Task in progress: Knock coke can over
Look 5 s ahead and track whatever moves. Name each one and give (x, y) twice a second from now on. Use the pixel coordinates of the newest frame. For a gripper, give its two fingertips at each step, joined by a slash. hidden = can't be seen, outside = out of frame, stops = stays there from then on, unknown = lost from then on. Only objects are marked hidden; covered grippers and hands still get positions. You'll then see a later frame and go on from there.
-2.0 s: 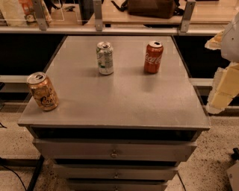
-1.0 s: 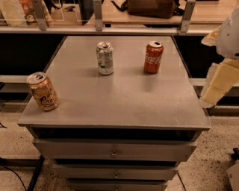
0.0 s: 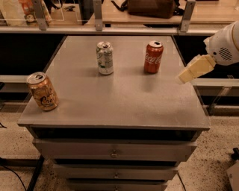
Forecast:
robot gripper: (178, 80)/(204, 41) (174, 78)/(202, 42) (167, 72)/(198, 44) (165, 70)/(197, 45) (163, 68)/(196, 46) (160, 66)/(193, 46) (155, 66)/(186, 45) (151, 65)/(181, 44) (147, 65)/(175, 43) (143, 66)/(170, 42) (140, 66)/(165, 43)

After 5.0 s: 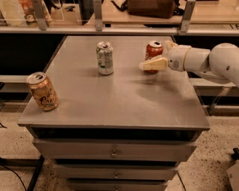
red Coca-Cola can: (153, 57) (153, 57) (153, 57) (153, 57) (153, 57) (154, 57) (155, 56) (160, 55) (165, 54) (169, 55) (169, 60)
robot gripper: (140, 66)/(165, 43) (139, 65)/(161, 44) (140, 66)/(160, 45) (141, 66)/(160, 46) (142, 66)/(160, 47) (144, 63)/(156, 48) (146, 60)/(152, 50) (153, 62)/(158, 49) (159, 63)/(163, 48) (164, 66)/(166, 48) (166, 71)/(165, 53)

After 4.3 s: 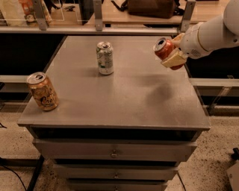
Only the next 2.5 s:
red Coca-Cola can: (169, 54) (169, 59) (170, 64) (169, 70) (167, 80) (164, 90)
robot gripper: (163, 64)/(167, 47) (165, 69)/(166, 51) (168, 74)/(165, 56) (170, 80)/(163, 58) (172, 85)/(161, 56) (174, 91)/(158, 54)

